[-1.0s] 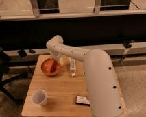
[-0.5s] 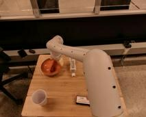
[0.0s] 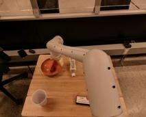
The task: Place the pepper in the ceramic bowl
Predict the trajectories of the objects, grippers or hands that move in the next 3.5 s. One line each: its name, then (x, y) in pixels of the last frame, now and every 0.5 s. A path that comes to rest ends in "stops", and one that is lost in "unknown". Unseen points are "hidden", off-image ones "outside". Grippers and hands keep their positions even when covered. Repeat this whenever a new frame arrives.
red pepper: (54, 67) (54, 67) (54, 67) (54, 67) (54, 67) (54, 66) (56, 67) (57, 67)

